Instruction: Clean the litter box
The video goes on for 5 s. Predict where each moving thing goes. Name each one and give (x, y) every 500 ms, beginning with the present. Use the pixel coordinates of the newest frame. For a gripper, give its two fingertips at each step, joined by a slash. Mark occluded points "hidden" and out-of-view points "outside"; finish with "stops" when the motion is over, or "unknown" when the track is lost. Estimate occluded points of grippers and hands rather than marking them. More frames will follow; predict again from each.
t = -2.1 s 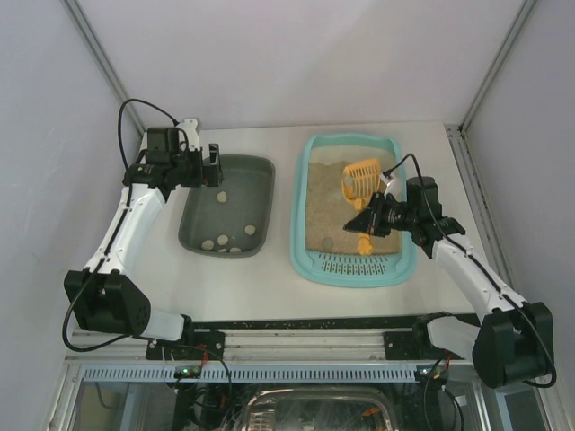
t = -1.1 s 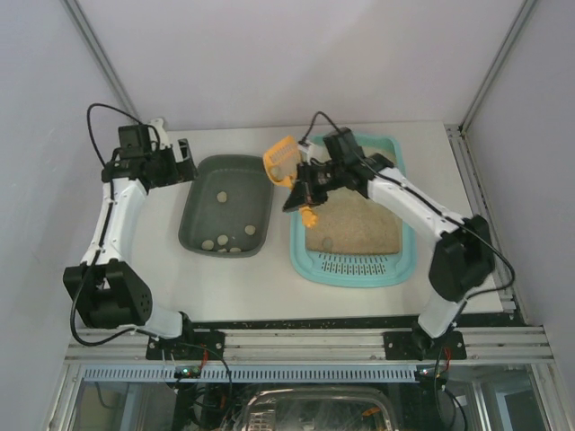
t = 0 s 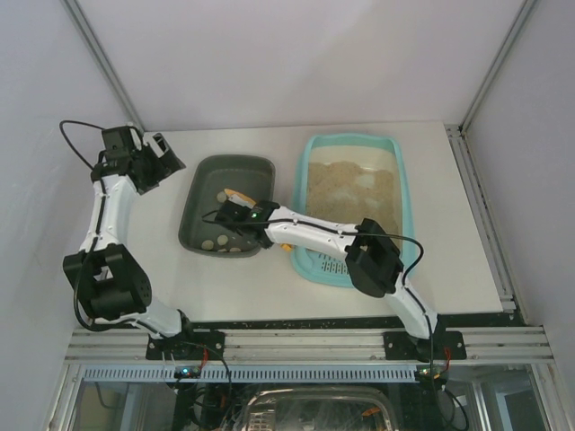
orange litter scoop: (251, 213) (353, 187) (363, 221) (375, 205) (383, 193) (394, 194) (406, 199) (397, 208) (385, 219) (384, 214) (367, 211)
teal litter box with sand: (353, 211) (353, 211) (353, 211) (353, 211) (353, 211) (349, 217) (343, 226) stops
grey litter clump: hidden (327, 242) (327, 242) (327, 242) (327, 242) (322, 241) (313, 240) (303, 233) (305, 224) stops
robot's left gripper: (159, 182)/(183, 166) (183, 180)/(209, 168) (219, 165)/(246, 154) (280, 173)/(310, 170) (293, 183)/(322, 185) (298, 187)/(309, 192) (317, 177)/(324, 184) (336, 176)/(336, 185) (363, 156)/(360, 184) (331, 124)/(346, 152) (222, 145)/(248, 139)
robot's right gripper: (278, 233)/(279, 231) (347, 221)/(349, 220) (360, 269)/(362, 269) (363, 232)/(365, 232) (365, 227)/(366, 227) (372, 214)/(373, 215) (386, 223)/(388, 223) (375, 239)/(376, 240) (366, 249)/(367, 251) (372, 248)/(373, 250) (347, 212)/(348, 214)

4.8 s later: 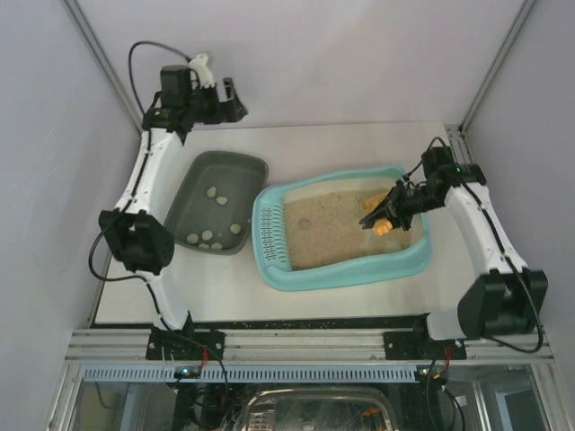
orange litter scoop: (381, 210) (338, 213) (310, 224) (306, 224) (301, 224) (301, 220) (305, 222) (317, 229) (329, 231) (347, 230) (351, 229)
teal litter box with sand: (341, 229) (341, 229) (341, 229) (341, 229) (341, 229) (341, 229) (344, 233) (348, 239) stops
grey litter clump: (305, 224) (305, 224) hidden hidden hidden hidden hidden (308, 219) (322, 222) (338, 223) (340, 224)
robot's left gripper: (223, 113)/(250, 111) (214, 155)/(240, 145) (208, 165)/(232, 152) (204, 166)/(229, 152) (200, 170)/(225, 156) (199, 175)/(224, 162) (198, 181)/(224, 170) (198, 186)/(225, 176) (198, 186)/(225, 176) (200, 187)/(227, 178) (201, 189)/(228, 181)
robot's right gripper: (361, 225)/(362, 226) (313, 227)/(314, 229) (285, 239)/(286, 241) (284, 233)/(284, 236) (279, 230)/(279, 232) (289, 227)/(289, 229) (284, 233)/(285, 234) (300, 244)/(300, 245) (315, 253)/(316, 254) (335, 258)/(336, 259) (341, 266)/(342, 266)

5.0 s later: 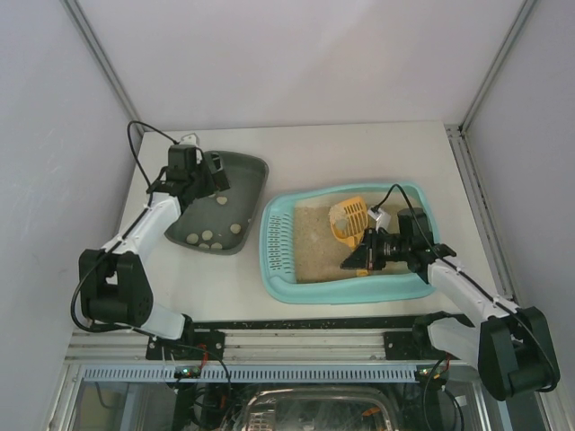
orange litter scoop: (351, 229) (346, 230) (348, 225) (351, 220) (355, 215) (359, 212) (351, 221) (347, 219) (280, 179) (244, 168) (240, 199)
grey litter clump: (341, 224) (335, 223) (336, 219) (340, 216) (344, 214) (349, 211) (341, 218) (335, 217) (269, 182) (234, 171) hidden
robot's left gripper: (201, 189)/(228, 181) (195, 183)/(223, 175) (194, 187)/(223, 180) (195, 187)/(224, 180) (195, 187)/(224, 181) (196, 187)/(225, 181) (198, 189)/(226, 183) (203, 195)/(231, 189) (164, 156)/(193, 144) (122, 170)/(150, 152) (121, 175)/(151, 159)
robot's right gripper: (341, 266)/(342, 266) (339, 267)/(340, 267) (334, 260)/(335, 259) (337, 258)/(337, 258) (342, 246)/(343, 246) (342, 246)/(342, 246) (338, 257)/(338, 257) (335, 256)/(335, 256) (278, 213)/(278, 214) (244, 200)/(245, 201) (242, 231)/(244, 230)

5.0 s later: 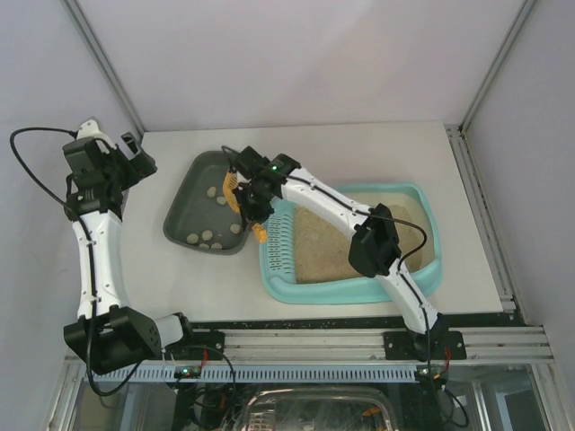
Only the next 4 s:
orange litter scoop: (240, 201) (242, 205) (262, 201) (299, 210) (336, 219) (348, 230) (342, 237) (338, 241) (338, 242)
robot's left gripper: (122, 176)/(151, 160) (128, 183)/(155, 167) (161, 175)/(191, 167) (190, 152)/(222, 156) (208, 154)/(238, 162) (225, 154)/(252, 164) (229, 139)/(255, 152) (235, 144)/(260, 158) (224, 145)/(249, 157)
robot's right gripper: (245, 232)/(247, 232) (262, 225)/(263, 224) (276, 220)/(277, 219) (351, 235)/(353, 235) (360, 244)/(362, 243) (358, 265)/(359, 264) (355, 272)/(357, 270) (346, 269)/(361, 257) (336, 216)/(366, 203)

